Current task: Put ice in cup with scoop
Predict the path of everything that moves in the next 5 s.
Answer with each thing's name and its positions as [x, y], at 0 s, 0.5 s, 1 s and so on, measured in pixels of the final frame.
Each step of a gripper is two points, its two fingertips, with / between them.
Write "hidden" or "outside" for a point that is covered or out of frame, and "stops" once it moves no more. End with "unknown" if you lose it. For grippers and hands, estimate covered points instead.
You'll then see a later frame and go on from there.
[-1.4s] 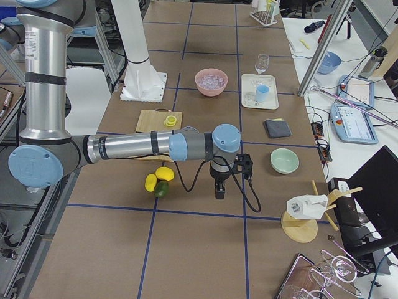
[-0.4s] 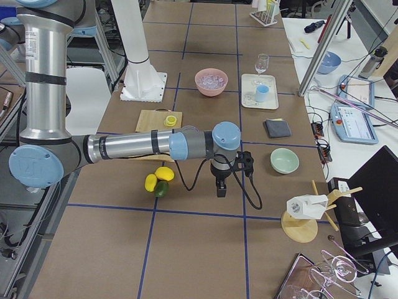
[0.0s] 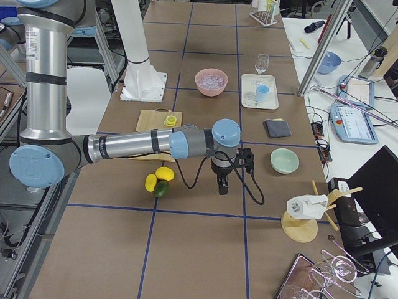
robot's left gripper: outside outside [230, 13]/[223, 15] [228, 36]/[218, 37] [224, 51]/[211, 52] [220, 62]/[207, 63] [218, 66]/[206, 67] [216, 72]/[203, 72] stops
robot's right gripper: [219, 171]/[221, 191] [218, 168]/[221, 188] [218, 164]/[221, 184] [218, 162]/[222, 181] [219, 156]/[222, 175] [212, 138]/[213, 155] [203, 130]/[201, 145] [198, 128]/[195, 142] [198, 129]/[194, 143] [198, 132]/[195, 145] [198, 135]/[196, 147]

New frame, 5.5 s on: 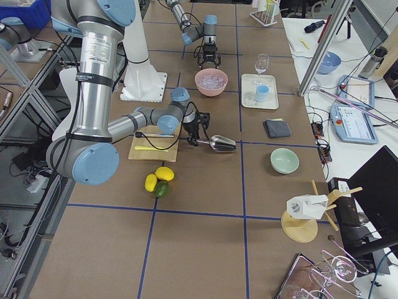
metal scoop: [220, 144] [220, 138] [220, 132] [221, 115] [215, 103] [209, 91] [203, 78] [201, 76] stops
robot's right gripper: [198, 139]/[196, 146] [197, 141]/[196, 144] [197, 131]/[197, 134] [198, 116]/[199, 120] [202, 93]/[203, 96] [196, 81]/[198, 83] [189, 79]/[192, 81] [189, 76]/[192, 77] [188, 71]/[192, 72] [191, 69]/[194, 70] [193, 69]/[197, 70]

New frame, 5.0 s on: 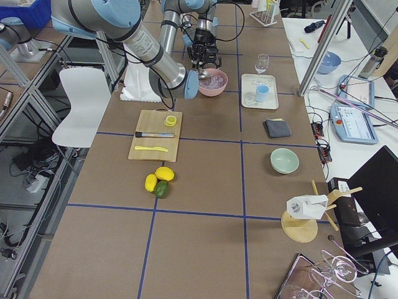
metal scoop: [201, 75] [204, 76] [206, 77] [208, 79] [209, 81] [210, 83] stops
robot's right gripper: [193, 69]/[197, 70] [195, 70]/[199, 71] [199, 72]/[202, 73] [200, 77]/[203, 78] [200, 83]/[203, 84] [200, 88]/[203, 89] [200, 91]/[203, 93] [200, 95]/[203, 96] stops

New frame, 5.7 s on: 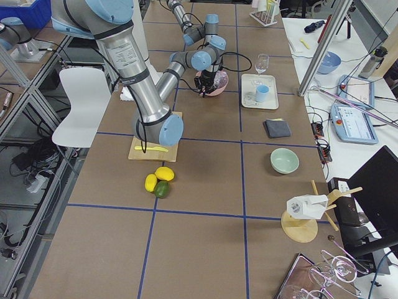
metal scoop: [211, 83] [212, 82] [213, 80] [219, 80] [225, 79] [236, 80] [245, 79] [250, 78] stops
robot's right gripper: [200, 95]/[203, 97] [200, 95]/[203, 97] [200, 93]/[203, 95] [203, 91]/[206, 93] [207, 90]/[209, 92] [214, 86]/[216, 89] [224, 83]/[225, 85] [229, 78]/[230, 81] [227, 81]/[228, 84] [227, 79]/[228, 82] [229, 77]/[229, 80]

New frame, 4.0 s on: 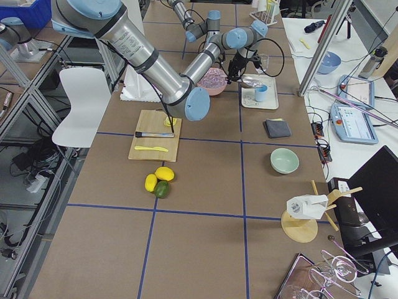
metal scoop: [249, 82] [249, 81] [249, 80] [248, 79] [247, 78] [245, 79] [244, 83] [242, 88] [238, 107] [234, 125] [232, 136]
robot's left gripper: [220, 69]/[207, 69] [220, 69]/[207, 69] [219, 69]/[206, 69] [219, 69]/[206, 69] [219, 69]/[206, 69] [219, 69]/[206, 69] [219, 69]/[206, 69] [224, 64]/[211, 65] [235, 49]/[224, 52] [236, 29]/[227, 34] [237, 10]/[231, 16]
robot's right gripper: [227, 81]/[228, 84] [227, 79]/[228, 82] [229, 77]/[229, 80] [227, 75]/[228, 77] [228, 73]/[229, 76] [229, 73]/[230, 75] [227, 74]/[227, 76] [218, 84]/[218, 87] [213, 104]/[214, 107] [207, 125]/[207, 128] [205, 137]/[205, 140]

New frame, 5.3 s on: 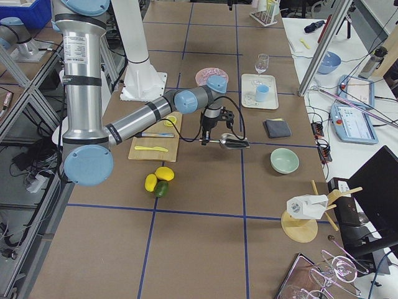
metal scoop: [231, 142] [225, 143] [220, 145] [217, 146] [215, 146] [215, 146] [215, 146] [215, 146] [215, 146] hidden hidden
robot's left gripper: [235, 6]/[230, 12] [232, 5]/[228, 11] [232, 5]/[228, 11] [232, 5]/[228, 11] [232, 5]/[228, 11] [232, 5]/[228, 11] [232, 5]/[228, 11] [233, 3]/[229, 9] outside outside outside
robot's right gripper: [203, 141]/[203, 144] [197, 142]/[197, 145] [194, 143]/[194, 146] [192, 145]/[192, 148] [190, 145]/[190, 148] [190, 144]/[190, 148] [191, 143]/[190, 148] [196, 134]/[195, 147] [208, 138]/[205, 153] [217, 162]/[214, 179] [219, 177]/[217, 196]

